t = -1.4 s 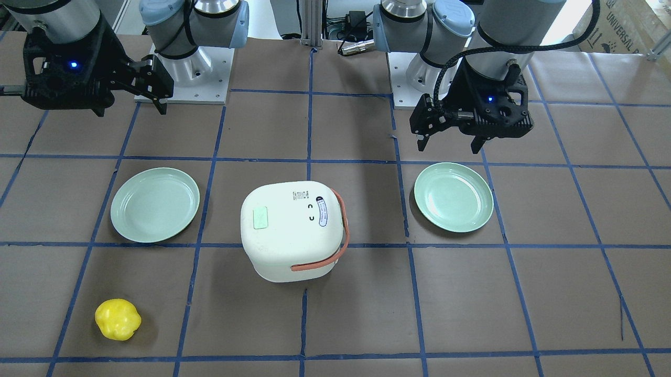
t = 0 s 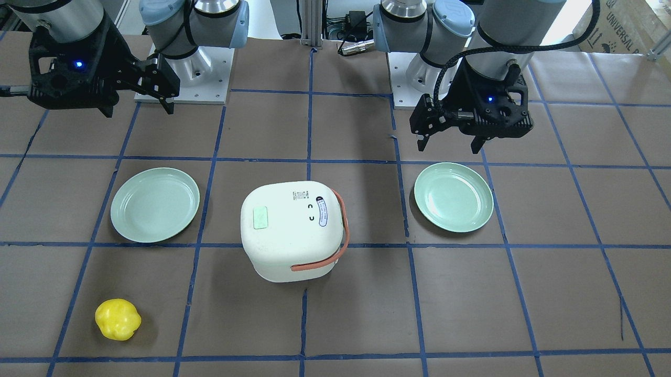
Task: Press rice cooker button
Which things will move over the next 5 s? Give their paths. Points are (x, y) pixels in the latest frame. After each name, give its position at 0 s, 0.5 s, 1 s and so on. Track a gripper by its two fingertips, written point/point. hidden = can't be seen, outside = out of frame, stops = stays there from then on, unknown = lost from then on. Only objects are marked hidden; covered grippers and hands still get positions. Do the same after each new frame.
robot's right gripper: (170, 110)/(113, 113) (171, 111)/(115, 113) (171, 111)/(115, 114) (171, 111)/(115, 114) (171, 112)/(115, 115) (171, 114)/(115, 116) (171, 115)/(115, 117) (222, 136)/(169, 139) (265, 179)/(232, 184) (246, 204)/(245, 204) (248, 217)/(247, 217)

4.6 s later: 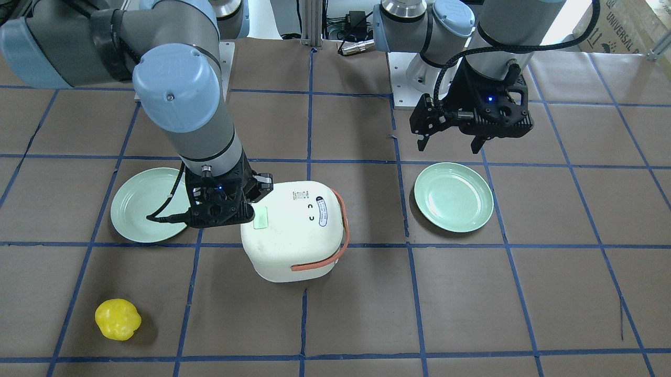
white rice cooker lid: (292, 222) (292, 222) (292, 222) (292, 222) (292, 221) (293, 221) (309, 210) (325, 200) (337, 192) stops
robot's right gripper: (245, 207)/(244, 207) (249, 217)/(248, 217) (255, 225)/(254, 225) (259, 229)/(256, 229) (259, 227)/(256, 227) (262, 224)/(259, 224) (257, 219)/(252, 219) (243, 183)/(221, 184) (220, 132)/(157, 135) (208, 118)/(146, 120) (189, 115)/(130, 118)

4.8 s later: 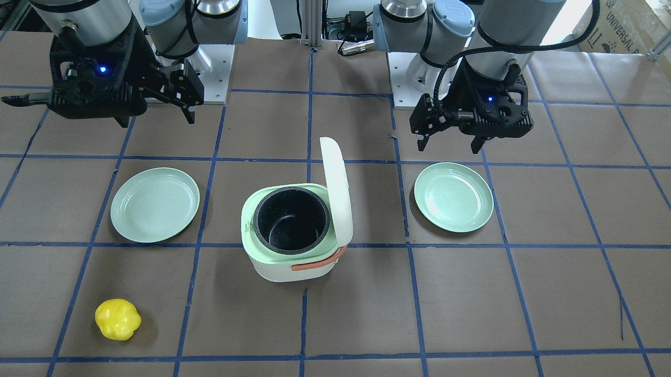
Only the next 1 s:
robot's right gripper: (191, 119)/(130, 121) (190, 112)/(134, 114) (174, 117)/(119, 118)

